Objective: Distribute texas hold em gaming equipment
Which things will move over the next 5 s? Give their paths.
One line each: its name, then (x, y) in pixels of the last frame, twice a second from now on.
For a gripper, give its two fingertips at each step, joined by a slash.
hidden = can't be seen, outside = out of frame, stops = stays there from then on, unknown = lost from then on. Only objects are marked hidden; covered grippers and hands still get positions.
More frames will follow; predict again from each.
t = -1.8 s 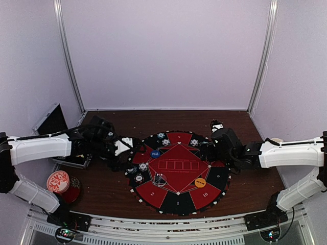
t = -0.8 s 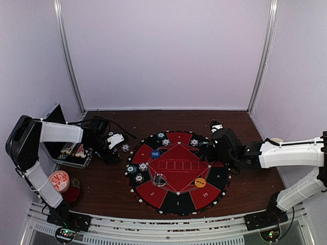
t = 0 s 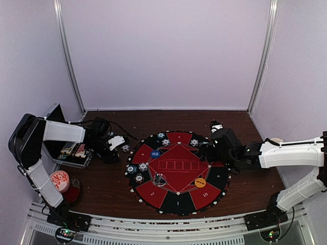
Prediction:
left gripper: (114, 161)/(119, 158) (114, 156)/(119, 153) (113, 151)/(118, 148) (133, 141)/(138, 138) (150, 142)/(155, 139) (154, 147)/(159, 144) (154, 147)/(160, 144) (153, 147)/(161, 144) (131, 148)/(139, 144) (117, 159)/(125, 155) (114, 163)/(122, 160)

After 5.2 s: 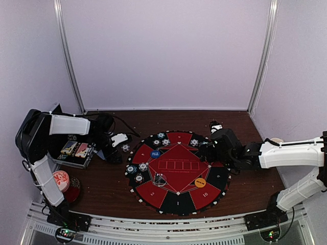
left gripper: (114, 163)/(122, 160) (113, 163)/(120, 160) (114, 162)/(120, 160) (114, 162)/(120, 159) (114, 160)/(120, 158) (128, 149)/(133, 147) (152, 149)/(157, 146) (172, 156)/(177, 153) (182, 166)/(188, 164) (179, 166)/(185, 164) (155, 142)/(165, 138)
right gripper: (201, 159)/(200, 148) (201, 159)/(200, 148) (201, 159)/(200, 148) (201, 160)/(200, 149) (201, 160)/(200, 148) (202, 159)/(201, 148) (204, 156)/(202, 145) (207, 154)/(206, 142) (213, 149)/(213, 136) (211, 150)/(210, 137) (198, 153)/(196, 140)

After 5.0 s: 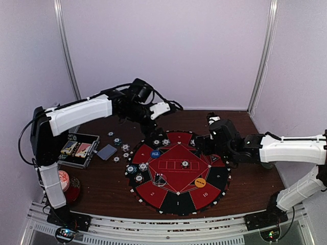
left gripper: (154, 140)/(164, 136) (125, 155)/(132, 152) (128, 156)/(134, 153) (126, 157)/(133, 154) (126, 156)/(132, 152) (125, 152)/(133, 147) (125, 147)/(134, 143) (124, 151)/(133, 146) stops
right gripper: (197, 153)/(195, 140) (186, 162)/(182, 150) (187, 165)/(184, 152) (187, 165)/(184, 152) (186, 166)/(182, 153) (182, 168)/(178, 156) (178, 170)/(174, 158) (180, 171)/(174, 160) (182, 169)/(176, 159) (183, 168)/(178, 159) (183, 167)/(180, 161)

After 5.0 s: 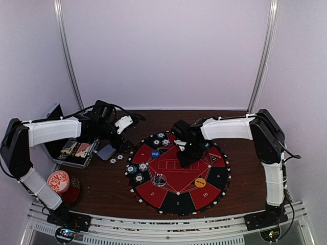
right gripper: (183, 167)/(180, 161) (183, 167)/(180, 161) (181, 163)/(178, 157) (185, 148)/(182, 142) (194, 135)/(191, 130) (197, 136)/(194, 131) (198, 138)/(195, 133) (199, 140)/(196, 135) (199, 140)/(195, 134) (203, 142)/(199, 134) (212, 147)/(209, 136)

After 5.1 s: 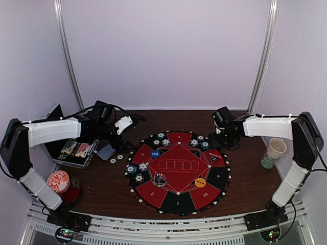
red-and-black triangular all-in marker: (214, 158) (214, 158) (214, 158) hidden (222, 179) stops
right gripper: (214, 148)/(210, 136) (210, 156)/(205, 145) (211, 161)/(207, 153) (211, 172)/(208, 164) (218, 181)/(215, 174) (218, 182)/(214, 173) (211, 180)/(207, 168) (201, 182)/(196, 170) (196, 186)/(191, 174) (197, 187)/(193, 178) (197, 184)/(193, 175)

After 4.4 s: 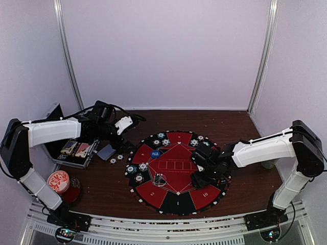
left gripper: (124, 152)/(133, 146) (124, 152)/(133, 146) (124, 152)/(133, 146) (124, 152)/(133, 146) (124, 152)/(133, 146) (124, 152)/(133, 146) (124, 151)/(133, 146) (119, 147)/(129, 141) (116, 144)/(125, 138) (110, 146)/(119, 141) (104, 153)/(113, 149)
right gripper: (197, 188)/(193, 179) (197, 185)/(193, 176) (197, 181)/(193, 173) (192, 163)/(189, 155) (192, 156)/(189, 148) (189, 156)/(185, 146) (189, 157)/(185, 146) (204, 171)/(201, 159) stops

